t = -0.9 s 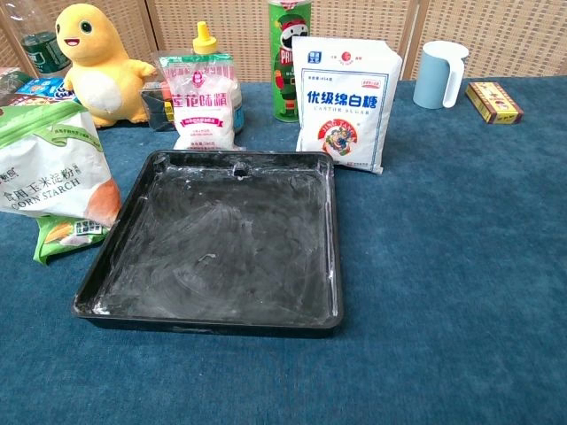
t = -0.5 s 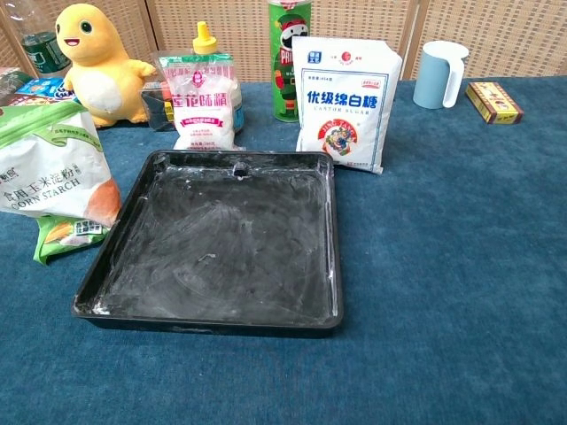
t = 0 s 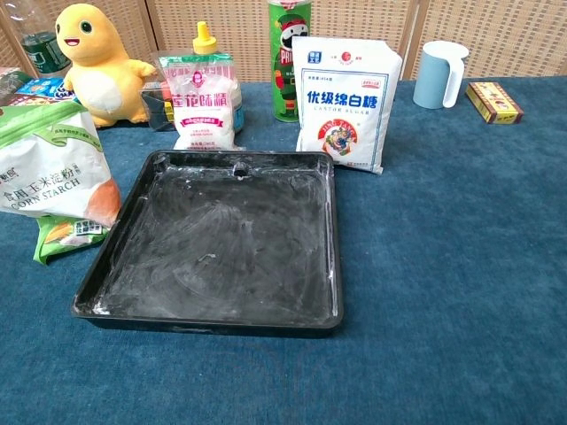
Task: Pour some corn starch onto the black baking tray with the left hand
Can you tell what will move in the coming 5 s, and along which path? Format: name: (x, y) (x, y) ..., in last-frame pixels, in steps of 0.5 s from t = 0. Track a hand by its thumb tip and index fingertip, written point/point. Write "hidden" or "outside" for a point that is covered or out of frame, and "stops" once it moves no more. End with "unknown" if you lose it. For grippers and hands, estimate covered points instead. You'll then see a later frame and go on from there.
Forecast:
green and white corn starch bag: (53, 177) (53, 177) (54, 182) (56, 163) (66, 140) (81, 133) (117, 135) (149, 162) (120, 137) (84, 122) (75, 126)
left robot hand: outside (34, 253)/(4, 190) (66, 247)/(43, 197) (54, 203)/(51, 171) (41, 176)/(55, 144) (43, 148)/(71, 113) (78, 113)/(115, 93) (115, 120)/(152, 106) (81, 115)/(119, 96) (51, 143)/(69, 111) (56, 166)/(60, 135)

